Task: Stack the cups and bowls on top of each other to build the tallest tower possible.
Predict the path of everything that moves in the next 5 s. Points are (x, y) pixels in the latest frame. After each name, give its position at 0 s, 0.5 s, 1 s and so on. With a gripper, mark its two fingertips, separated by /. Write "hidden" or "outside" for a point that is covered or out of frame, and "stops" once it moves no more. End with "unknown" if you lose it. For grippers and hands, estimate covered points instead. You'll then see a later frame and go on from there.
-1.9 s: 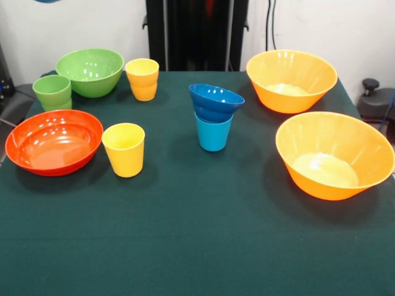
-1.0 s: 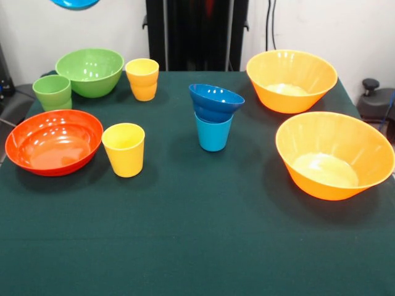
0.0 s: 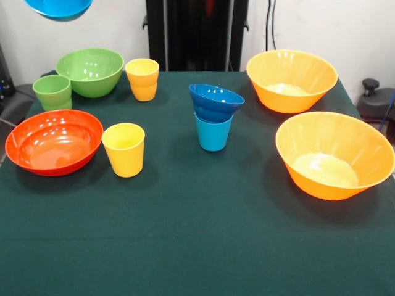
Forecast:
large light blue bowl: (59, 9) (60, 11) (65, 13) (64, 15) (53, 15) (47, 13) (44, 13) (48, 14) (64, 17) (76, 20) (79, 21)
robot gripper: outside outside outside (56, 2)/(57, 1) (48, 1)/(49, 0) outside outside outside outside (65, 9)/(65, 6) (68, 10)/(68, 8)

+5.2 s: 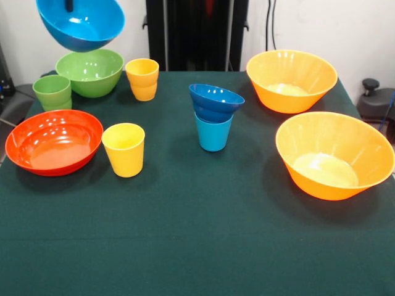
large light blue bowl: (80, 21) (96, 25) (111, 28) (114, 28) (121, 30) (129, 32) (132, 34) (135, 35) (142, 40) (149, 45) (154, 47)
robot gripper: (69, 10)/(70, 8) (84, 15)/(85, 13) (98, 20)/(98, 17) (101, 20)/(101, 17) (108, 22)/(109, 19) (115, 25)/(116, 22) (118, 26)/(119, 24) (121, 27)/(122, 25) (128, 33)/(129, 30) (135, 37)/(136, 35) (140, 39)/(141, 36)

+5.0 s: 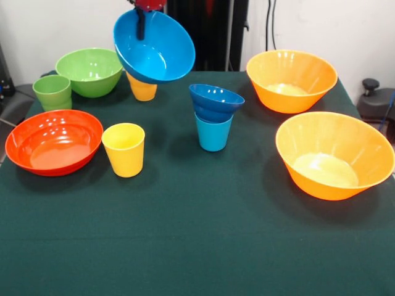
large light blue bowl: (154, 47) (156, 47) (154, 44) (151, 38) (154, 34) (155, 31) (147, 30) (142, 28) (151, 30) (171, 37) (172, 38)
robot gripper: (140, 39)/(141, 36) (143, 39)/(143, 36) (140, 36)/(141, 34) (136, 29)/(137, 27) (138, 24)/(139, 22) (139, 22)/(140, 19) (133, 20)/(134, 17) (129, 18)/(131, 16) (136, 20)/(138, 18) (156, 30)/(157, 28) (156, 31)/(157, 30)

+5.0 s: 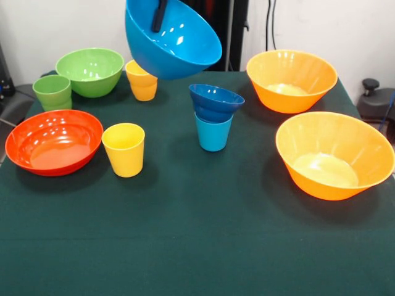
large light blue bowl: (172, 38) (160, 36) (151, 37) (159, 38) (169, 39) (177, 39) (179, 41) (193, 47) (203, 53) stops
robot gripper: (156, 31)/(157, 30) (146, 31)/(148, 29) (141, 33)/(143, 31) (150, 35)/(152, 33) (159, 38)/(161, 36) (169, 40)/(170, 38) (173, 44)/(175, 42) (187, 49)/(189, 47) (196, 55)/(198, 53) stops

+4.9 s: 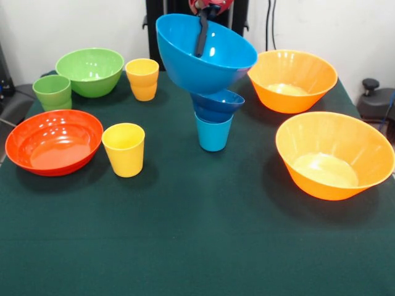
large light blue bowl: (204, 53) (206, 47) (211, 47) (213, 48) (214, 49) (214, 53) (228, 62) (239, 70) (237, 67) (226, 54) (204, 42)
robot gripper: (198, 55)/(200, 54) (200, 48)/(202, 46) (204, 48)/(206, 46) (206, 49)/(208, 47) (207, 50)/(209, 48) (210, 56)/(212, 54) (223, 64)/(225, 62) (233, 69)/(235, 67) (231, 67)/(233, 65) (222, 56)/(224, 54) (204, 44)/(206, 43)

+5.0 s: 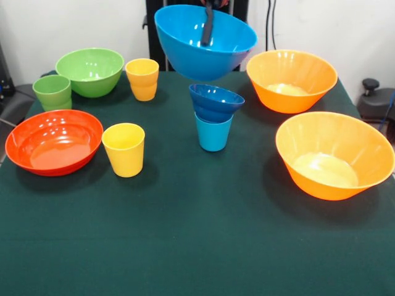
large light blue bowl: (204, 42) (209, 43) (209, 43) (214, 49) (216, 55) (219, 59) (217, 59) (209, 57) (205, 56) (207, 56) (209, 56)
robot gripper: (204, 44)/(206, 43) (209, 46)/(210, 44) (208, 46)/(210, 44) (211, 52)/(213, 50) (213, 57)/(215, 55) (215, 60)/(217, 58) (214, 60)/(216, 58) (207, 59)/(209, 57) stops

